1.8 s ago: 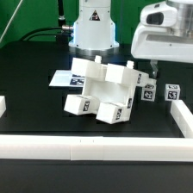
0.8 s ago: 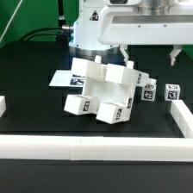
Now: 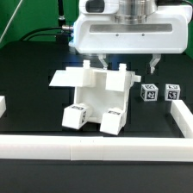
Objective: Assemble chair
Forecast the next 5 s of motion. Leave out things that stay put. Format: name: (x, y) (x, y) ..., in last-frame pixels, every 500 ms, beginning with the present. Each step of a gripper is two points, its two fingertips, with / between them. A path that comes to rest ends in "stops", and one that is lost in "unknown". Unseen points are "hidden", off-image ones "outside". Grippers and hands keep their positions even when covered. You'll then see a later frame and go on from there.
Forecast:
white chair assembly: (100, 96) (101, 93) (102, 91) (103, 88) (94, 89) (92, 89) (111, 83) (116, 82) stops
gripper: (112, 73)/(145, 73) (109, 60)/(144, 59) (116, 57)/(151, 57) (101, 53)/(136, 53) (101, 62)/(135, 61) (93, 66)/(129, 65) (118, 62)/(152, 61) (127, 62)/(161, 61) (126, 61)/(160, 59) (134, 47)/(167, 45) (140, 52)/(176, 50)

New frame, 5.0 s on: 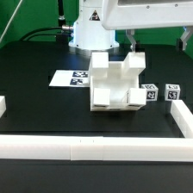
white chair assembly: (116, 82) (116, 82) (116, 82) (116, 82) (116, 86) (116, 89) (116, 91) stops
gripper: (140, 52)/(176, 50) (141, 60)/(176, 58) (142, 51)/(178, 49) (142, 43)/(176, 41) (140, 54)/(174, 53) (138, 68)/(173, 67) (140, 78)/(178, 77) (150, 78)/(188, 77) (166, 63)/outside (166, 64)/outside (178, 69)/outside

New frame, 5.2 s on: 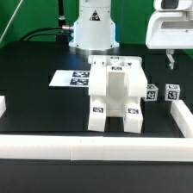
white chair assembly: (116, 91) (116, 91) (116, 91) (116, 91) (116, 91) (116, 92) (113, 94) (111, 97) (109, 98) stops
gripper: (178, 69)/outside (171, 77)/outside (174, 78)/outside (175, 78)/outside (169, 78)/outside (154, 78)/(179, 79) (148, 82)/(174, 83) (149, 84)/(177, 84) (161, 74)/(190, 74) (164, 77)/(191, 76) (176, 78)/outside

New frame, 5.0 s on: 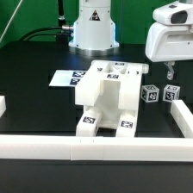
white cube nut with tags: (171, 93) (171, 93) (171, 93) (171, 94) (171, 93) (173, 83) (160, 63) (154, 60) (145, 56) (142, 52) (136, 55)
gripper: (176, 78)/outside (175, 89)/(190, 81) (172, 91)/(184, 83) (168, 95)/(180, 87) (168, 95)/(174, 91) (175, 85)/(182, 81) (154, 63)/(161, 60) (149, 60)/(158, 57) (140, 56)/(149, 53) (137, 51)/(147, 47) (135, 53)/(145, 50)

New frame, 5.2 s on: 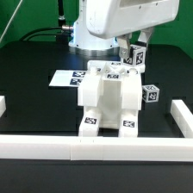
white cube nut with tags: (133, 56) (134, 59) (134, 62) (132, 64) (131, 66) (131, 66) (132, 66) (132, 66) (132, 67) (132, 66) (134, 67)
gripper: (129, 56)/(139, 52) (127, 60)/(137, 57) (130, 59)/(140, 55) (128, 65)/(138, 61) (126, 66)/(135, 63) (126, 66)/(135, 63) (124, 66)/(137, 63) (123, 65)/(139, 64) (123, 64)/(140, 65) (124, 64)/(141, 66) (128, 63)/(143, 67)

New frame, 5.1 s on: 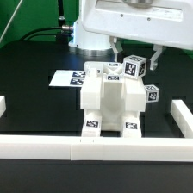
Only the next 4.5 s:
white chair assembly: (112, 100) (112, 100) (112, 100) (112, 100) (113, 100) (113, 100) (114, 101) (116, 101) (118, 101) (120, 101)
white cube nut with tags: (135, 67) (135, 67) (135, 67) (135, 67) (136, 67) (136, 67) (136, 68) (136, 68) (138, 68) (141, 68)
gripper: (128, 63)/(143, 67) (117, 62)/(155, 66) (117, 66)/(153, 65) (120, 69)/(148, 64) (128, 68)/(141, 65) (127, 67)/(143, 66) (127, 66)/(144, 67) (129, 66)/(144, 68) (133, 66)/(146, 69) (129, 65)/(155, 70)

